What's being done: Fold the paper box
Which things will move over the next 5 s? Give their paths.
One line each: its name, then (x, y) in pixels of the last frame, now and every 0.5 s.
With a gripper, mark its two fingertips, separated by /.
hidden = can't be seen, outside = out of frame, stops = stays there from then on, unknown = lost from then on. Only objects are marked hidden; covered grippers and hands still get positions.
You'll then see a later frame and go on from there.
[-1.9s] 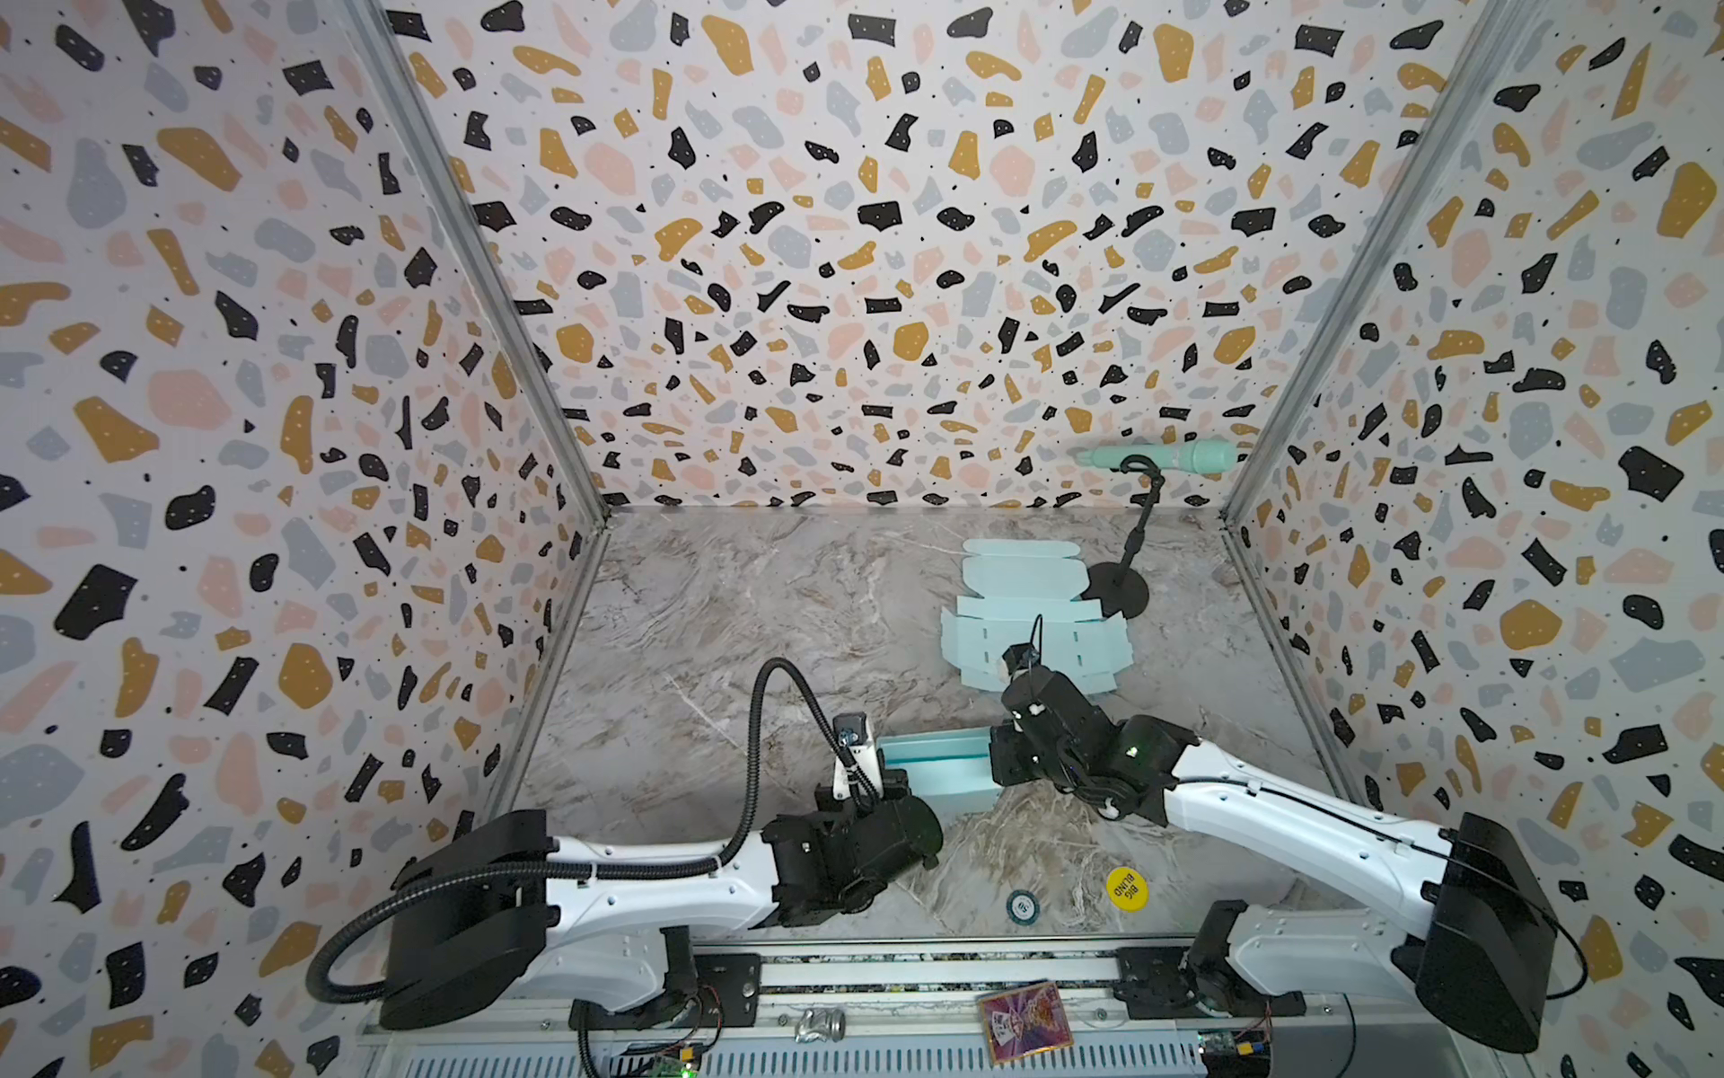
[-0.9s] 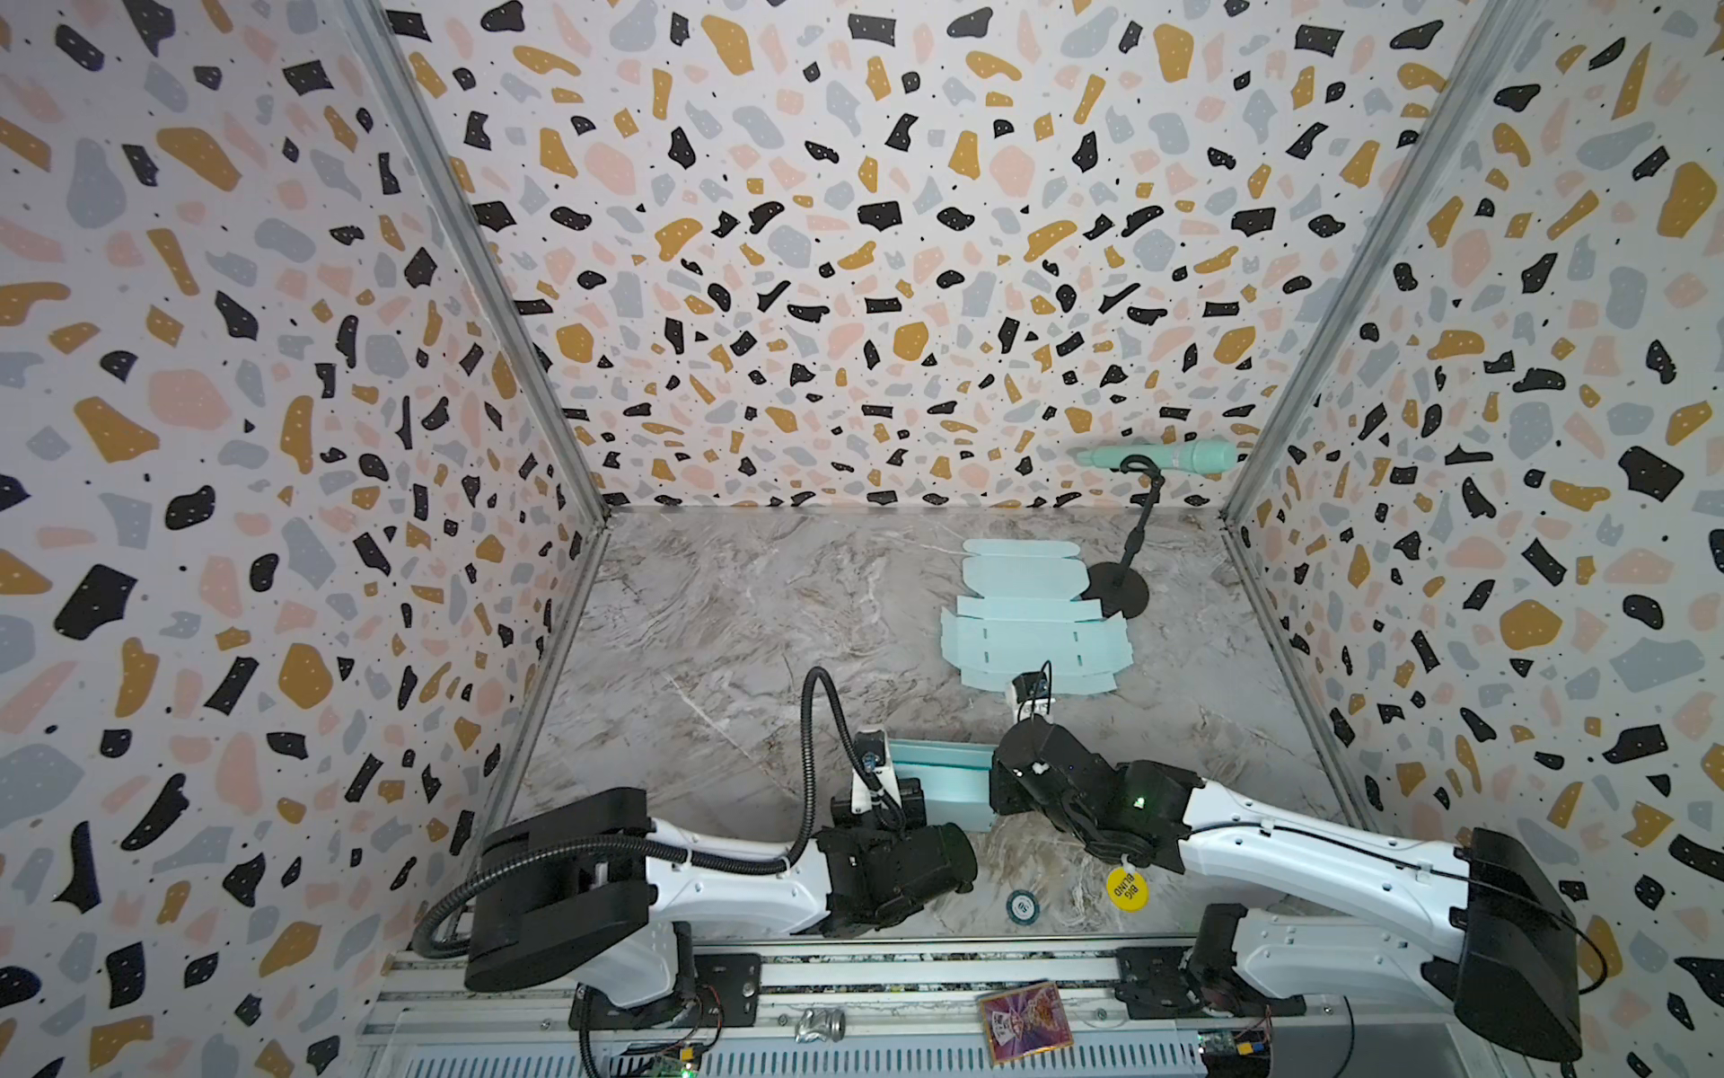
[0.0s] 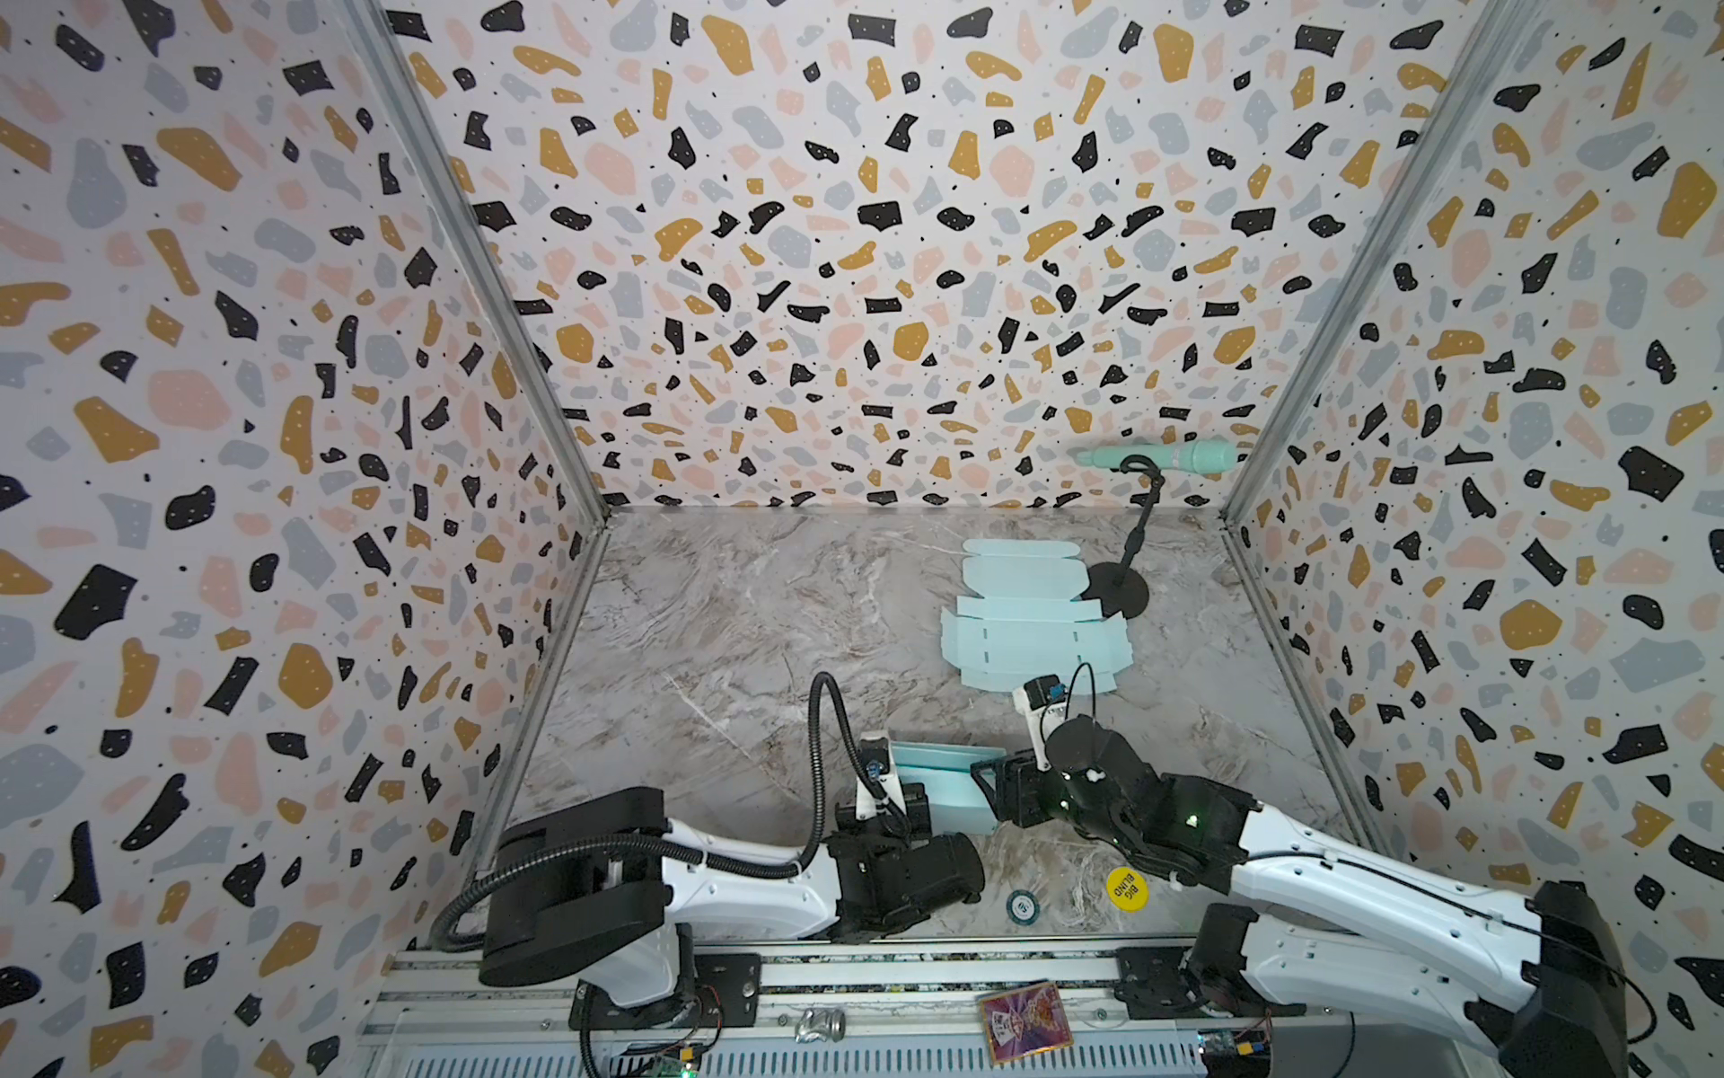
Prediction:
robot's right gripper: (973, 768)/(1012, 760) (985, 809)/(1036, 763) (967, 793)/(1014, 744) (953, 826)/(988, 768) (953, 816)/(965, 792) (961, 791)/(999, 746) (1005, 739)/(1051, 717) (989, 785)/(1016, 776) (989, 786)/(1009, 781) stops

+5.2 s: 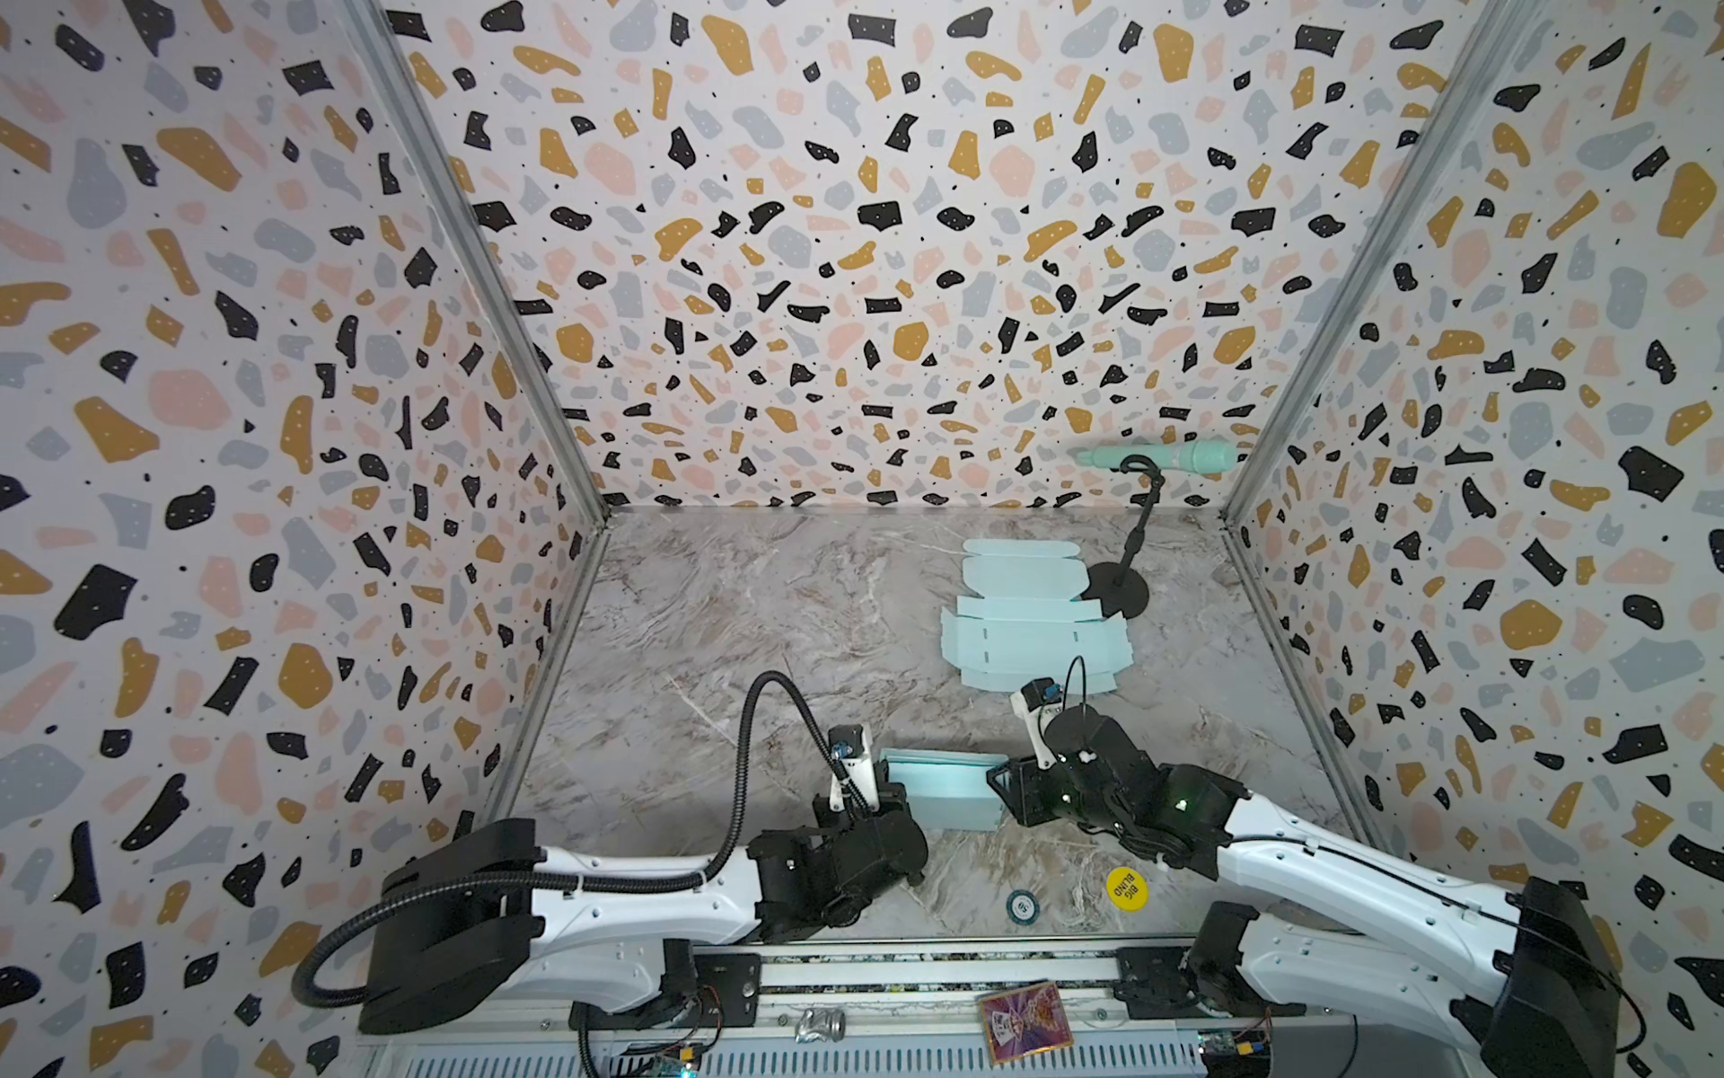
robot's left gripper: (887, 766)/(888, 766) (880, 767)/(882, 767) (883, 762)/(884, 762) (894, 762)/(895, 762) (900, 763)/(901, 763) (903, 763)/(903, 763) (904, 767)/(905, 768) (905, 771)/(908, 771) (865, 767)/(903, 767) (869, 719)/(905, 716) (874, 746)/(906, 744)
robot's right gripper: (984, 779)/(1000, 775) (982, 775)/(994, 773) (982, 778)/(997, 773) (988, 758)/(1030, 745) (962, 730)/(1002, 712) (953, 775)/(987, 745) (941, 816)/(977, 775) (946, 827)/(979, 790) (943, 819)/(965, 794) stops

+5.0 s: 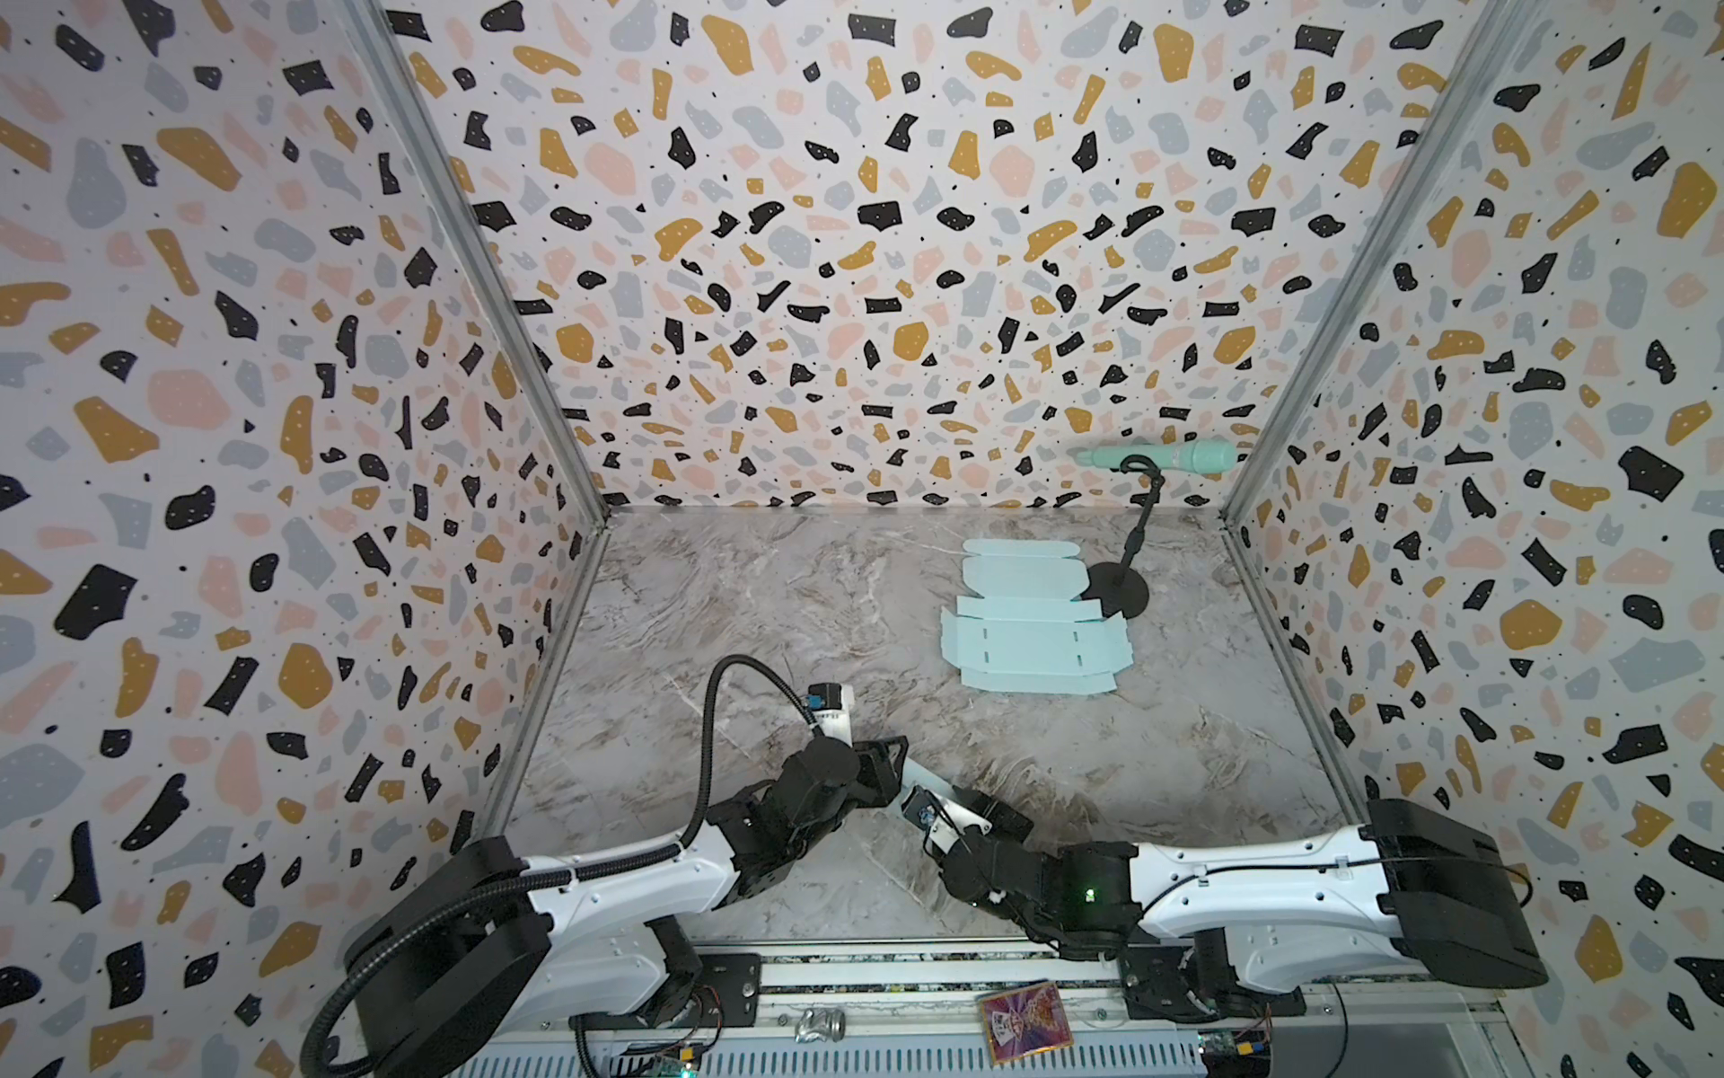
folded mint paper box: (943, 808) (945, 808) (945, 811) (943, 816) (926, 830) (922, 835) (935, 827) (930, 820) (909, 781) (860, 708) (824, 650)
robot's left gripper: (874, 746)/(906, 744) (879, 748)/(906, 745) (880, 751)/(905, 748) (875, 755)/(903, 753) (851, 781)/(882, 781) (826, 818)/(861, 818) (863, 777)/(910, 784) (883, 782)/(918, 793) (855, 765)/(882, 767) (800, 706)/(824, 701) (774, 637)/(796, 630)
robot's right gripper: (932, 821)/(953, 794) (946, 827)/(984, 785) (976, 804)/(1010, 797) (980, 821)/(1002, 819) (934, 855)/(958, 843) (948, 875)/(988, 854) (984, 838)/(1033, 836) (960, 852)/(1002, 852) (932, 781)/(968, 778) (866, 687)/(898, 682) (836, 633)/(869, 628)

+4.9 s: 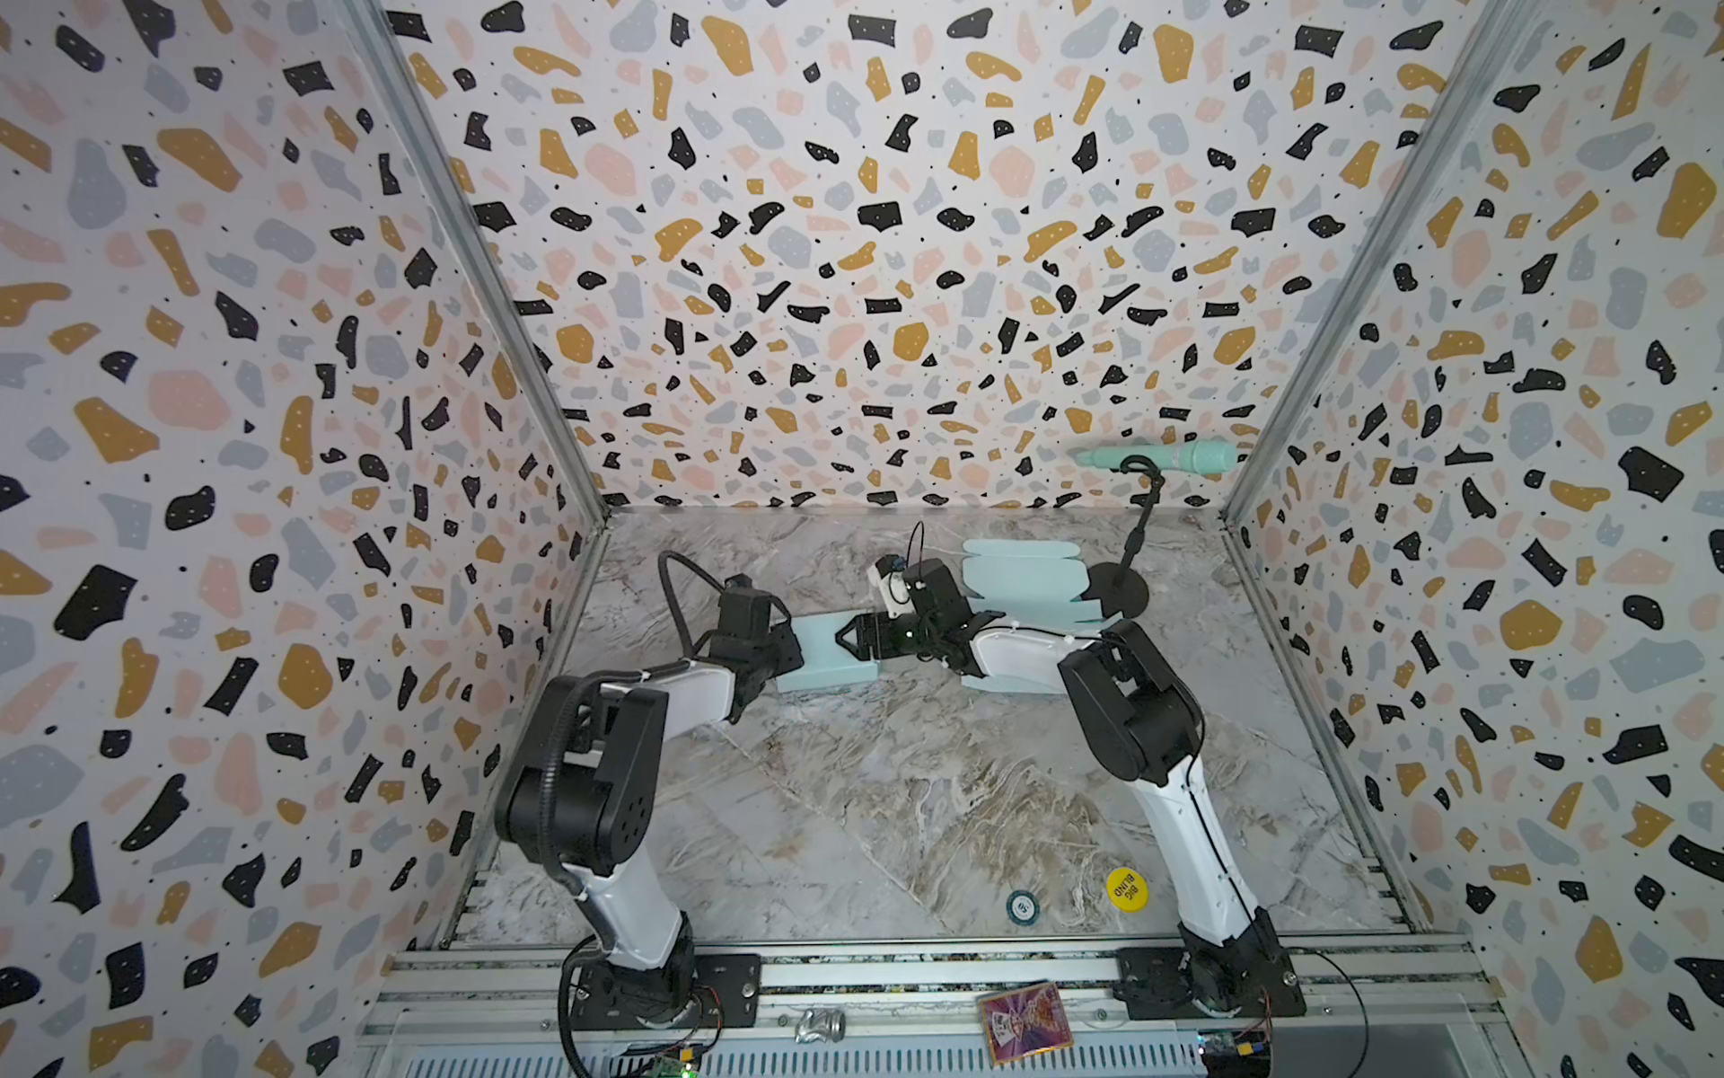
folded mint paper box: (824, 652) (822, 639) (822, 639) (808, 631) (795, 623) (773, 623) (759, 628) stops
mint paper box blank with flaps: (1032, 617) (1032, 617) (1032, 617) (1032, 617) (1032, 617) (1027, 619) (1001, 633) (977, 649) (965, 662) (968, 678) (973, 722)
robot's left gripper: (775, 648)/(798, 641) (774, 634)/(804, 624) (739, 623)/(787, 608) (829, 640)/(873, 635) (816, 631)/(857, 623) (765, 625)/(805, 613) (740, 630)/(781, 616) (781, 640)/(825, 632) (907, 679)/(941, 681) (911, 726)/(943, 730) (952, 792)/(984, 801)
robot's right gripper: (837, 635)/(869, 631) (831, 634)/(873, 627) (845, 609)/(893, 597) (945, 623)/(998, 613) (940, 652)/(992, 638) (926, 662)/(962, 649) (900, 689)/(935, 677) (910, 670)/(948, 659) (974, 699)/(1011, 693) (980, 729)/(1016, 723) (1005, 716)/(1047, 711)

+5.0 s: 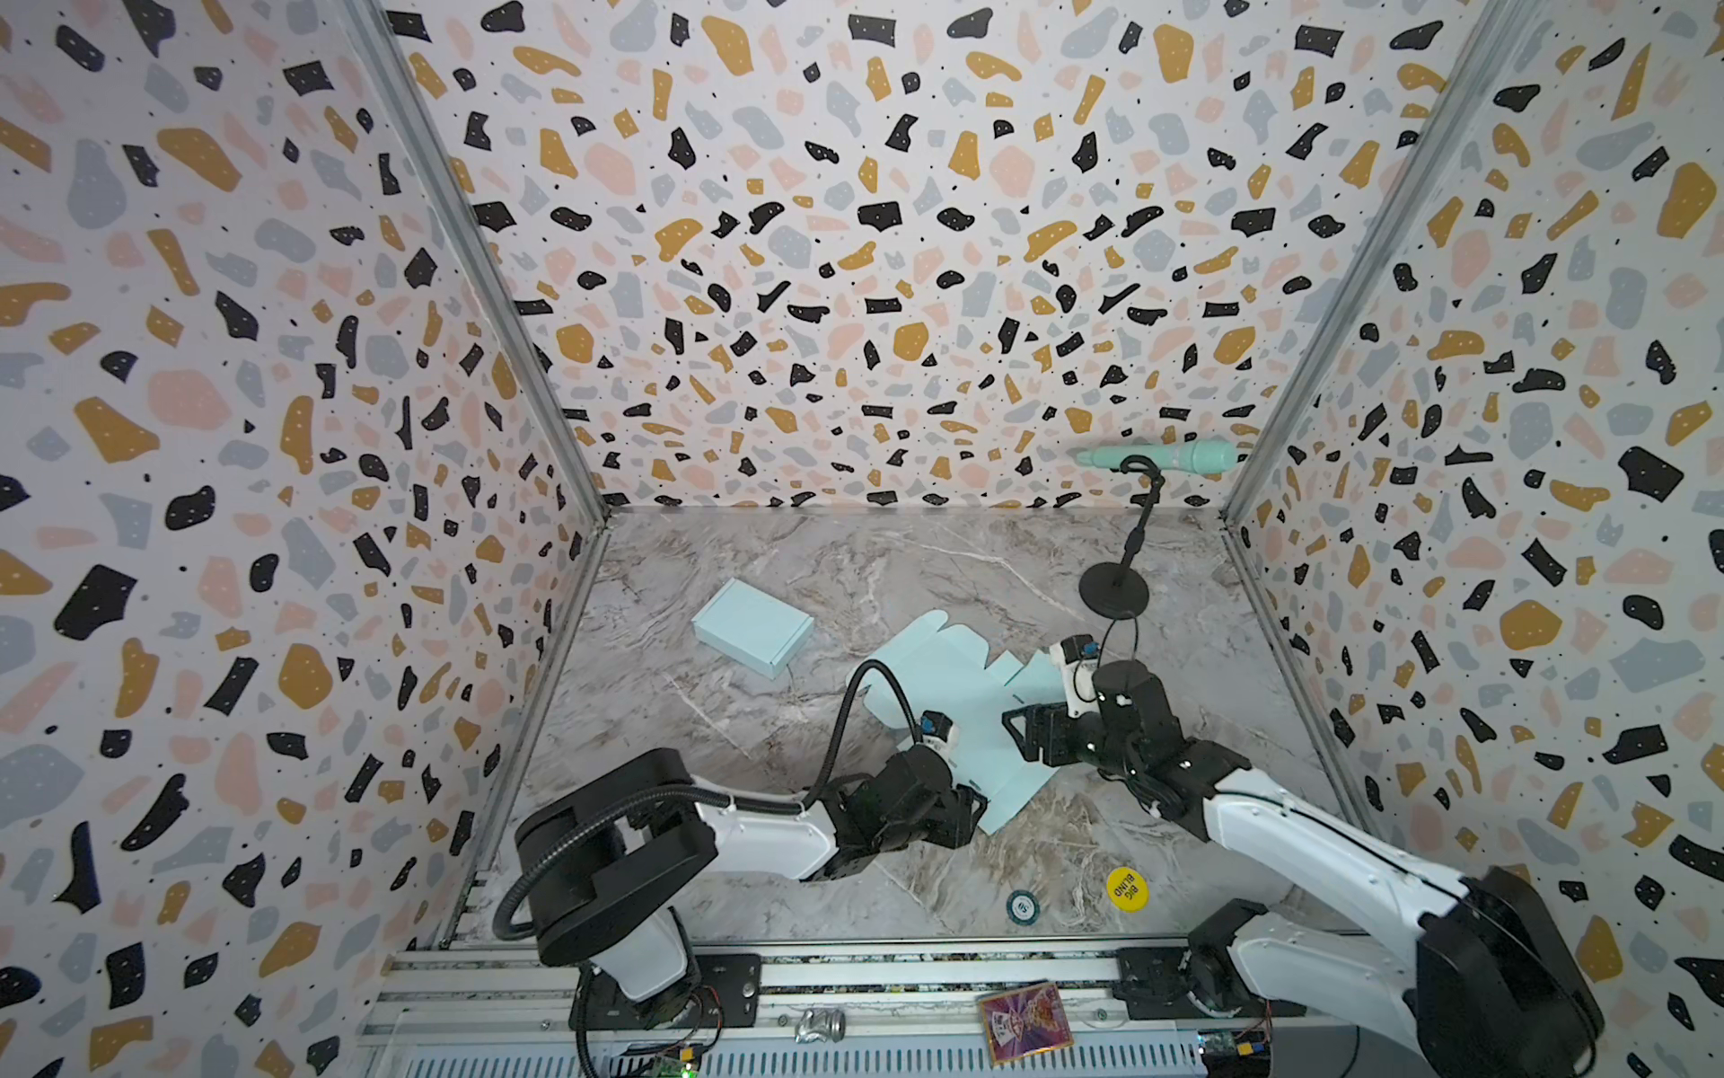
mint paper box blank with flaps: (973, 722) (977, 727) (976, 740) (973, 756) (973, 760) (973, 761) (958, 756) (928, 748) (921, 771) (910, 755) (905, 751)
robot's left gripper: (952, 792)/(984, 801) (941, 680)/(974, 688) (923, 721)/(954, 730) (934, 771)/(965, 779) (935, 773)/(966, 779) (935, 773)/(965, 778) (935, 775)/(959, 779) (910, 664)/(911, 664) (931, 633)/(932, 633) (915, 671)/(916, 671) (875, 657)/(876, 657)
robot's right gripper: (1005, 716)/(1047, 711) (1042, 770)/(1081, 780) (1032, 769)/(1060, 781) (1031, 752)/(1046, 757) (1047, 756)/(1060, 760) (1060, 762)/(1067, 764) (1043, 744)/(1044, 744) (1000, 701)/(1001, 700) (987, 703)/(987, 703) (980, 681)/(981, 680) (956, 672)/(957, 671)

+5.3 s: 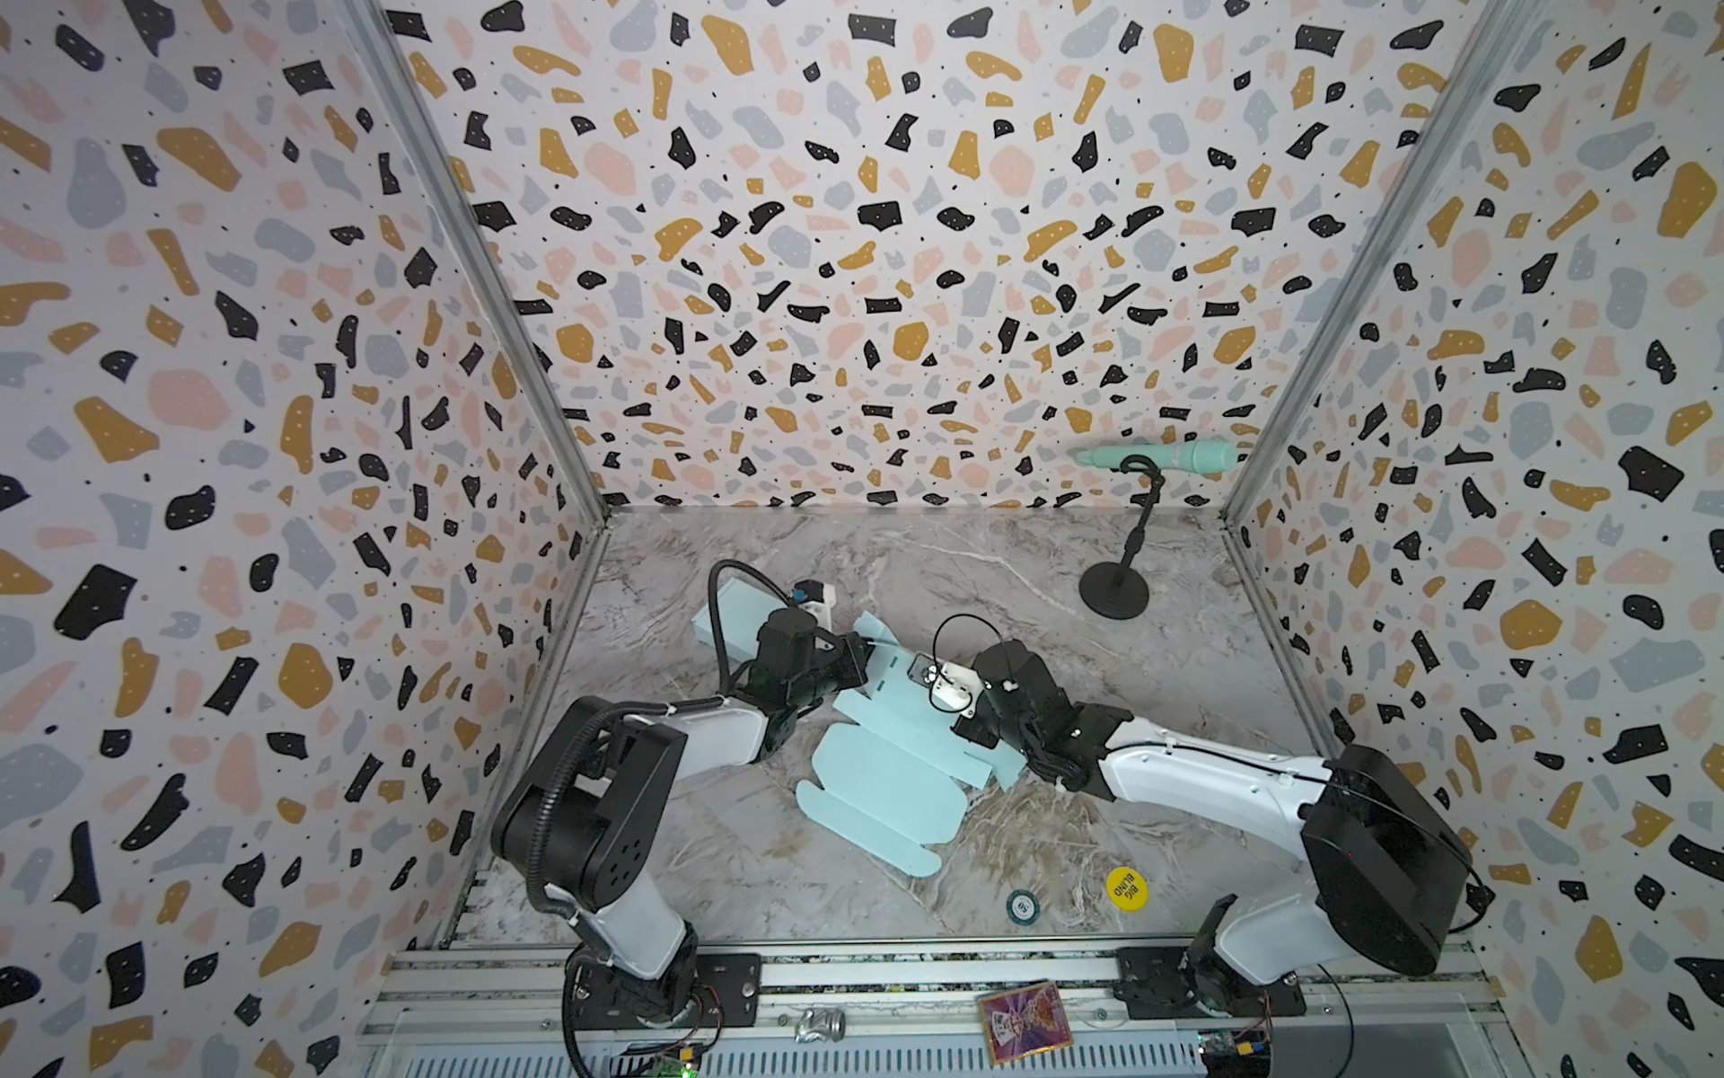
mint paper box blank with flaps: (902, 749) (910, 763) (913, 760) (924, 763) (924, 765) (925, 768) (928, 771) (930, 771) (935, 772) (938, 782) (943, 792)
robot's left gripper: (873, 644)/(874, 644) (869, 624)/(869, 624) (892, 671)/(893, 671) (833, 728)/(834, 728) (844, 740)/(844, 740) (858, 717)/(859, 717) (795, 645)/(796, 645) (837, 699)/(838, 699) (858, 725)/(859, 725) (854, 742)/(868, 746) (851, 755)/(868, 760)
robot's right gripper: (950, 678)/(950, 677) (954, 679)/(955, 678) (948, 677)/(949, 676) (947, 681)/(947, 680) (940, 686)/(940, 685) (938, 692)/(938, 691) (930, 697)/(930, 697) (925, 698)/(925, 697) (924, 694)/(924, 693) (924, 706)/(924, 705) (923, 714)/(923, 713)

